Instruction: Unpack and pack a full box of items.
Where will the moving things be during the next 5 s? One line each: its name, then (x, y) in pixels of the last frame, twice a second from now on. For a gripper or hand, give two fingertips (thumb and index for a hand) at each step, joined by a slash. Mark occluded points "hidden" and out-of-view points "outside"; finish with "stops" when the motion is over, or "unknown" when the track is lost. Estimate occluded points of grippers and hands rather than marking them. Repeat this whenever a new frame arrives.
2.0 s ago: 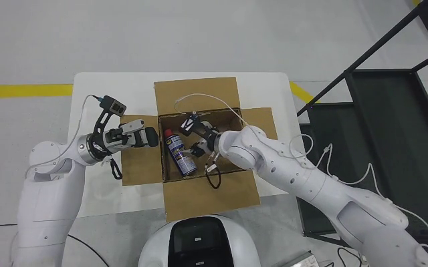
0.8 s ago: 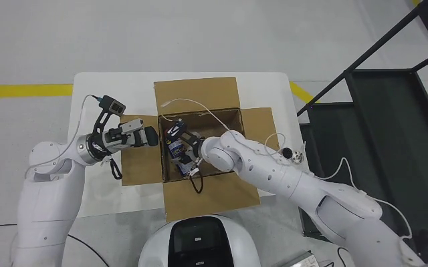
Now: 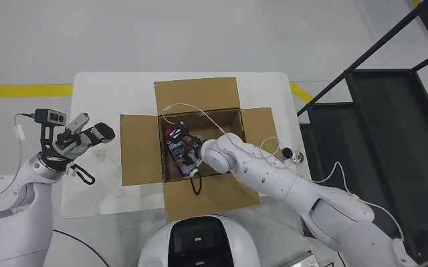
blue WD-40 spray can with red cap: (180, 153) (180, 153) (180, 153) (182, 151) (183, 149) (183, 148) (184, 147) (185, 145) (188, 142) (186, 139) (185, 137)
robot's left gripper: (113, 126)/(84, 116) (115, 127)/(86, 117) (116, 128)/(87, 118) (114, 129)/(84, 119) (116, 128)/(87, 119) (115, 131)/(85, 122) (114, 131)/(85, 122) (119, 129)/(91, 120) (121, 129)/(95, 120) (124, 130)/(97, 122) (125, 131)/(99, 123)
robot's right gripper: (175, 165)/(199, 140) (181, 159)/(208, 137) (176, 167)/(200, 142) (178, 160)/(204, 139) (179, 165)/(205, 141) (173, 164)/(197, 139) (172, 164)/(195, 140) (179, 157)/(191, 145) (186, 156)/(198, 143) (178, 151)/(189, 135) (177, 151)/(189, 134)

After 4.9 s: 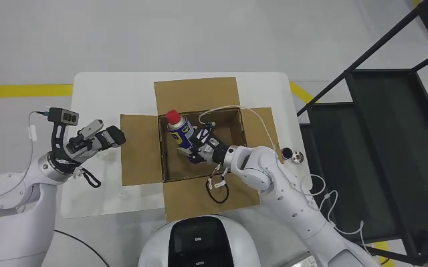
blue WD-40 spray can with red cap: (185, 137) (185, 137) (185, 136) (253, 132) (269, 135) (290, 148) (307, 165) (307, 174) (304, 178) (300, 174) (299, 173)
robot's right gripper: (177, 151)/(189, 134) (177, 151)/(189, 134) (177, 150)/(189, 133) (240, 145)/(250, 127) (256, 144)/(267, 127) (282, 162)/(294, 148) (291, 169)/(305, 158) (291, 170)/(306, 162) (292, 178)/(308, 174) (287, 172)/(303, 168) (288, 167)/(304, 165)

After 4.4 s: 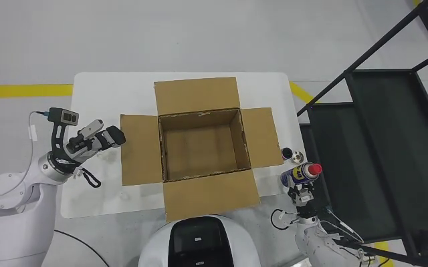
blue WD-40 spray can with red cap: (300, 174) (299, 173) (298, 172) (297, 170) (298, 176) (299, 177) (299, 177) (299, 177) (302, 174) (307, 171) (304, 165)
robot's right gripper: (287, 174)/(303, 169) (288, 168)/(304, 165) (287, 168)/(303, 166) (284, 169)/(300, 167) (277, 180)/(307, 174) (285, 185)/(316, 178) (284, 185)/(314, 177) (280, 177)/(307, 170) (288, 169)/(301, 167) (295, 174)/(311, 170) (293, 159)/(310, 150)

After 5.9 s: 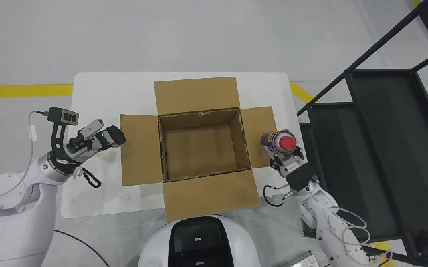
blue WD-40 spray can with red cap: (279, 142) (261, 147) (254, 145) (228, 138) (211, 136) (197, 143) stops
robot's right gripper: (261, 144)/(280, 132) (244, 151)/(260, 136) (244, 150)/(260, 135) (228, 135)/(238, 116) (207, 149)/(210, 131) (204, 154)/(211, 117) (210, 158)/(233, 117) (245, 154)/(278, 126) (244, 155)/(277, 127) (282, 155)/(310, 142) (283, 169)/(308, 156)

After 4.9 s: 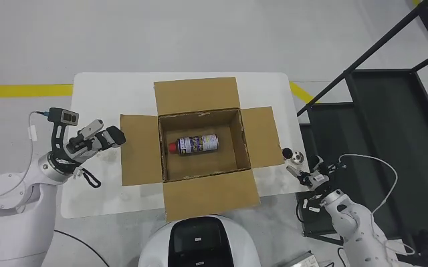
round silver metal part with holes: (297, 158) (297, 158) (297, 158) (297, 158) (297, 158) (297, 158) (297, 158) (297, 158) (298, 149) (300, 140) (302, 131)
robot's right gripper: (285, 168)/(311, 156) (283, 169)/(308, 155) (286, 181)/(308, 159) (291, 170)/(313, 152) (291, 169)/(313, 152) (287, 173)/(309, 153) (287, 168)/(307, 151) (287, 163)/(305, 150) (291, 156)/(300, 150) (297, 150)/(307, 143) (289, 135)/(300, 124)

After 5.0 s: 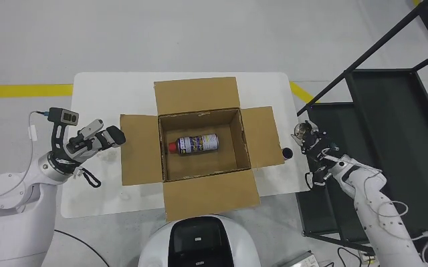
round silver metal part with holes: (302, 131) (256, 139) (225, 150) (212, 166) (219, 160) (217, 166) stops
black cylindrical part with metal rim: (286, 154) hidden hidden hidden (286, 154) (286, 154) (287, 154) (293, 149) (301, 142) (308, 135) (272, 142)
robot's right gripper: (289, 135)/(300, 124) (246, 147)/(251, 133) (218, 160)/(222, 145) (222, 172)/(231, 134) (276, 162)/(298, 130) (278, 167)/(297, 142) (275, 162)/(295, 141) (274, 164)/(291, 145) (277, 157)/(284, 150) (297, 137)/(306, 128) (253, 142)/(260, 129)

